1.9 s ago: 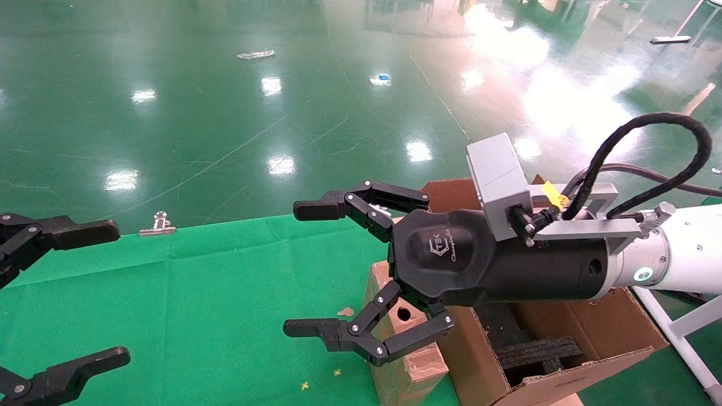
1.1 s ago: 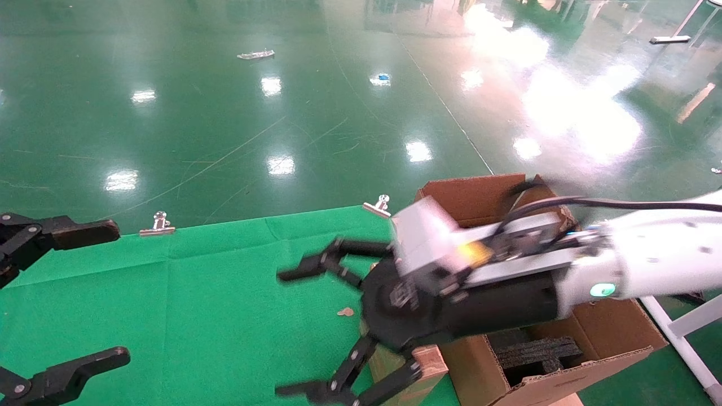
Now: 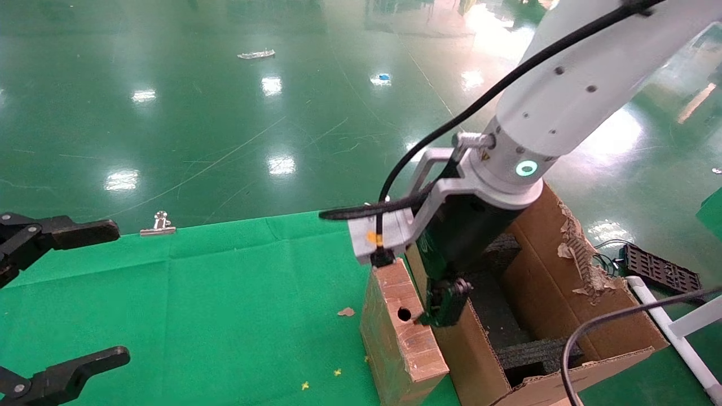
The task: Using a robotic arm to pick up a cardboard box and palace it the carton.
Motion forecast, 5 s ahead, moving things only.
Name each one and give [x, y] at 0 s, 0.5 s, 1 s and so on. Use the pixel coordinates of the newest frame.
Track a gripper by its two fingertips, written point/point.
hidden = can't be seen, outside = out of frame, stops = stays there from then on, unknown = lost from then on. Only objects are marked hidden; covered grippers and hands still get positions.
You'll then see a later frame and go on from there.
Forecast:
small brown cardboard box: [399, 337] [399, 337] [399, 337] [399, 337] [402, 336] [404, 314] [392, 166] [520, 108] [575, 230] [573, 262] [562, 280]
robot's left gripper: outside/[26, 285] outside/[26, 285] outside/[26, 285] outside/[26, 285] outside/[26, 286] [41, 398]/[37, 292] [57, 368]/[53, 308] [63, 343]/[61, 326] [63, 337]/[62, 331] [63, 342]/[62, 327] [58, 365]/[54, 310]
robot's right gripper: [404, 341]/[387, 284] [418, 359]/[413, 301] [389, 350]/[419, 313] [385, 353]/[417, 319] [391, 353]/[420, 322] [400, 349]/[419, 329] [388, 245]/[396, 238] [516, 153]/[524, 149] [577, 241]/[585, 239] [585, 266]/[593, 264] [568, 281]/[576, 279]

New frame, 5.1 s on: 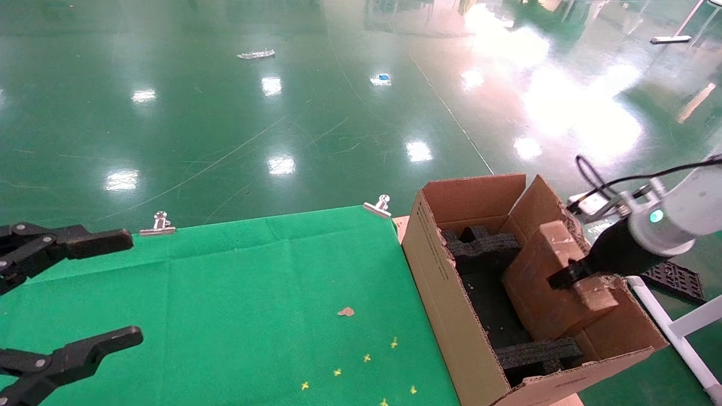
small brown cardboard box: [558, 283] [542, 295] [542, 298] [541, 297] [517, 307] stops
robot's left gripper: [54, 375]/[50, 303] [37, 403]/[33, 289] outside/[26, 285] stops
robot's right gripper: [562, 286]/[569, 284] [542, 303]/[548, 301] [544, 308]/[551, 306] [542, 307]/[558, 302] [533, 291]/[561, 282] [524, 188]/[558, 174] [497, 131]/[531, 109] [418, 167]/[444, 138] [353, 216]/[371, 174] [310, 273]/[321, 209] [301, 330]/[304, 238]

